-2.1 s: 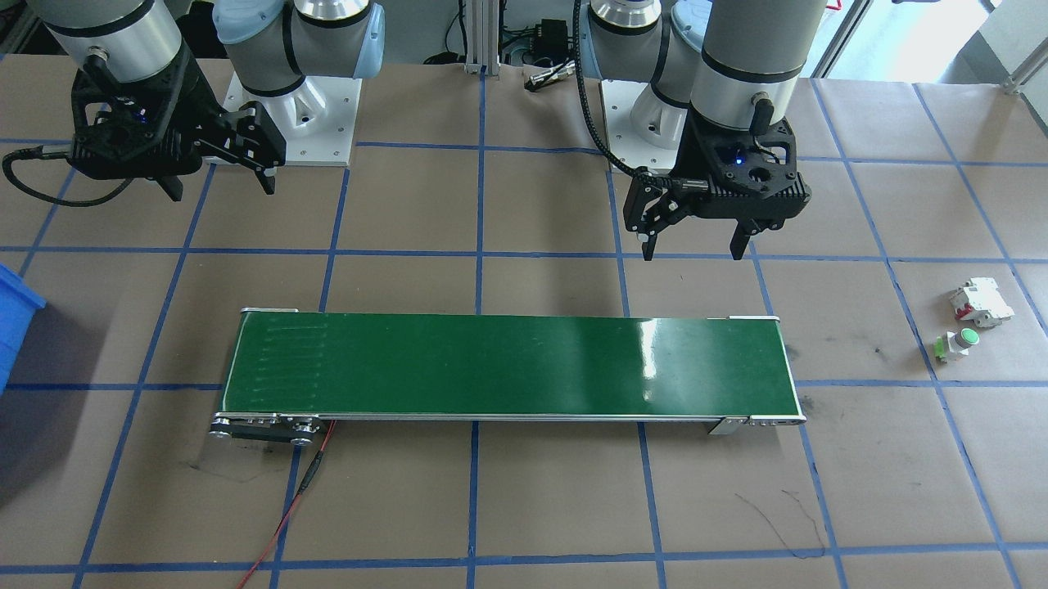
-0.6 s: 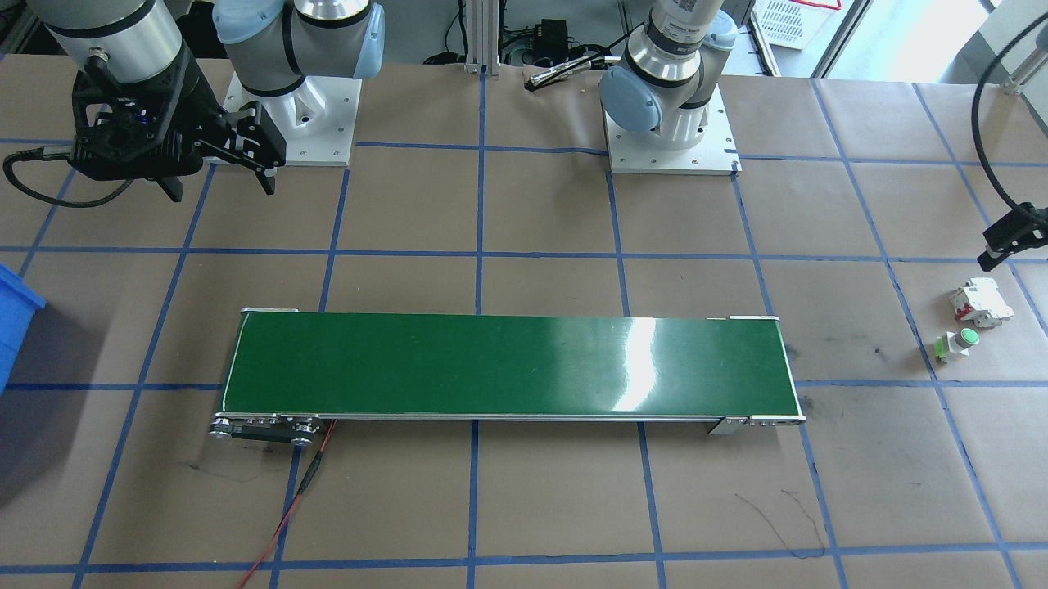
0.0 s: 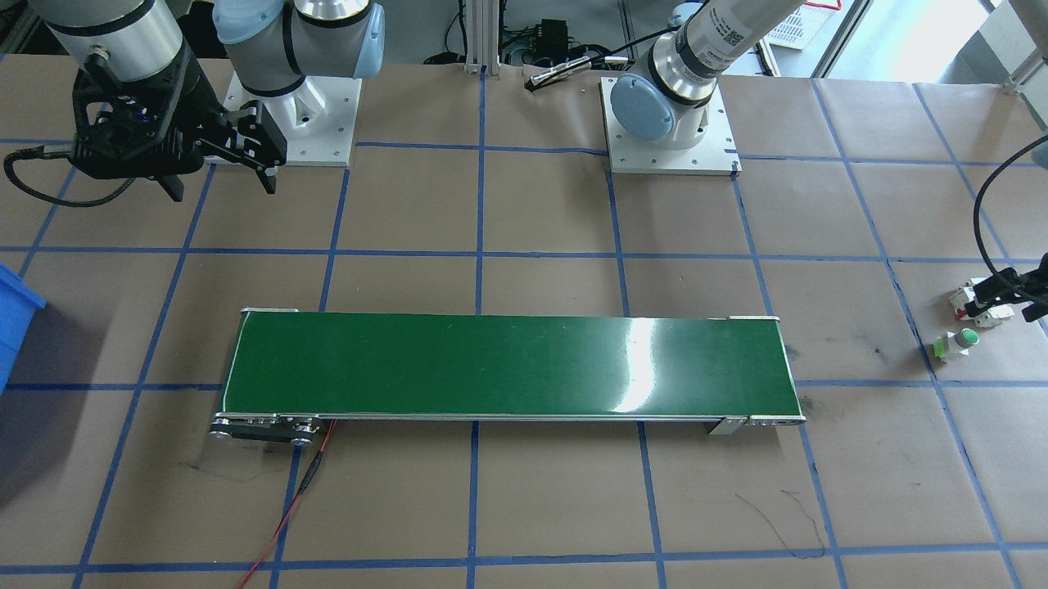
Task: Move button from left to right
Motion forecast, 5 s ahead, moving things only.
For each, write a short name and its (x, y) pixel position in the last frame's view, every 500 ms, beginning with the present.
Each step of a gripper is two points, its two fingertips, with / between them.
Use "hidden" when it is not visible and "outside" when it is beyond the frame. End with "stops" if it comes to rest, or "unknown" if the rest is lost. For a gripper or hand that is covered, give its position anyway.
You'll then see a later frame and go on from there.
green-capped push button: (955, 345) (955, 345) (955, 345) (955, 345) (955, 345) (969, 339) (987, 330) (974, 329) (958, 328) (888, 336) (818, 345)
right gripper: (968, 314)/(1030, 319) (957, 321)/(1015, 328) (945, 327)/(1001, 336) (937, 333)/(990, 342) (931, 338)/(981, 346) (946, 333)/(991, 340) (966, 326)/(1005, 330) (950, 326)/(993, 330) (932, 328)/(977, 329) (864, 334)/(908, 339) (797, 341)/(839, 348)

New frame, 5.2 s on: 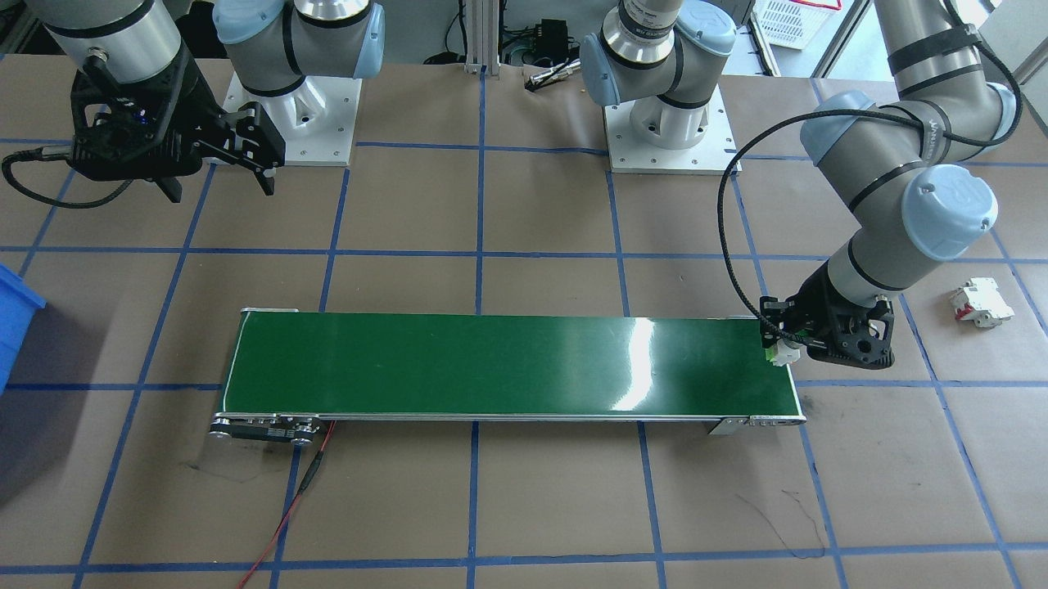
green-capped push button: (788, 349) (781, 350) (765, 350) (741, 349) (716, 349) (685, 348) (649, 347) (612, 347) (575, 346) (538, 346) (500, 346)
left gripper: (177, 201)/(270, 195) (177, 201)/(270, 195) (178, 210)/(271, 203) (179, 226)/(274, 219) (181, 243)/(276, 235) (204, 268)/(298, 258) (245, 301)/(337, 288) (285, 332)/(375, 318) (293, 337)/(384, 322) (301, 341)/(392, 326) (314, 346)/(403, 331)
right gripper: (768, 344)/(809, 352) (764, 344)/(803, 353) (753, 328)/(798, 337) (737, 298)/(792, 305) (720, 268)/(787, 274) (716, 253)/(789, 257) (722, 252)/(797, 254) (729, 250)/(806, 252) (736, 247)/(814, 248) (742, 244)/(822, 243) (745, 241)/(826, 240)

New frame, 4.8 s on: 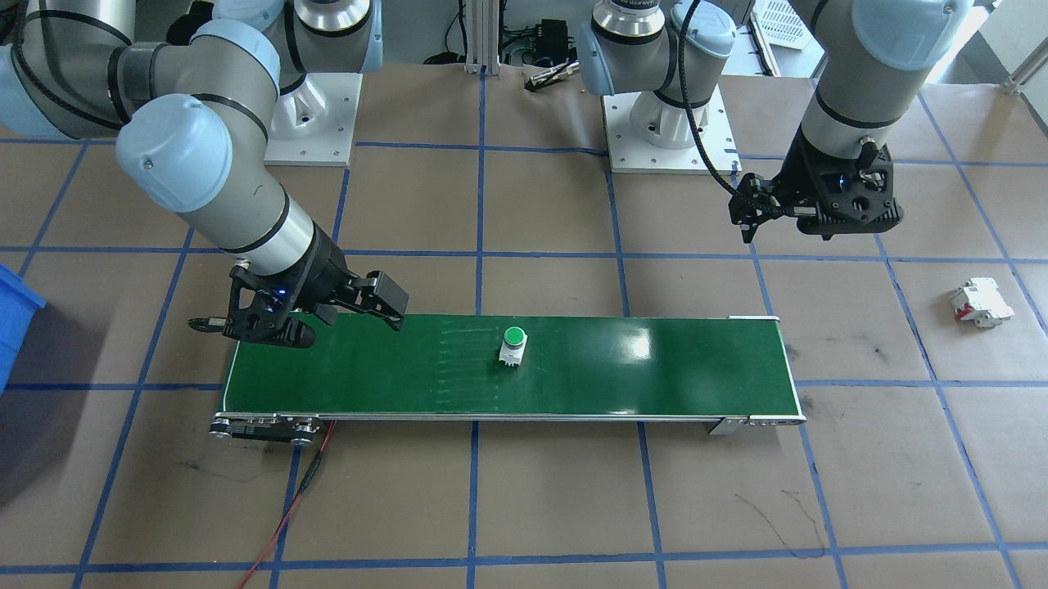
green-capped push button: (513, 345) (473, 347) (433, 348) (396, 350) (361, 354) (327, 357) hidden hidden hidden hidden hidden
left gripper: (306, 344)/(398, 329) (331, 352)/(414, 336) (355, 361)/(430, 343) (354, 366)/(419, 348) (329, 369)/(384, 351) (305, 371)/(350, 353) outside outside outside outside outside

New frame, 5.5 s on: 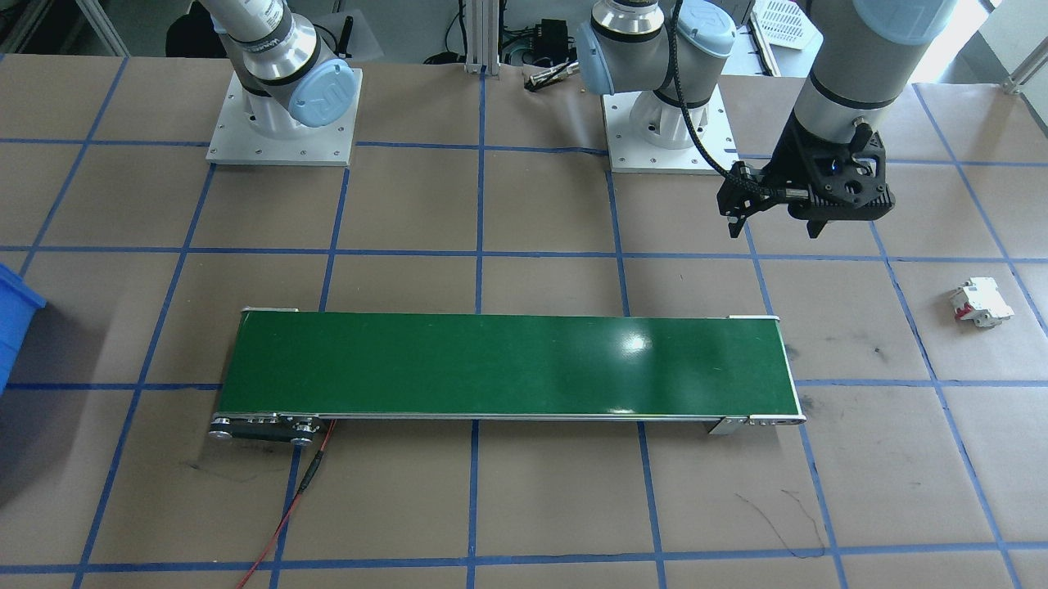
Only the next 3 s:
left gripper: outside outside (15, 193)/(120, 182) (67, 194)/(171, 184) (136, 196)/(238, 188) (203, 198)/(303, 191) (201, 198)/(301, 191)

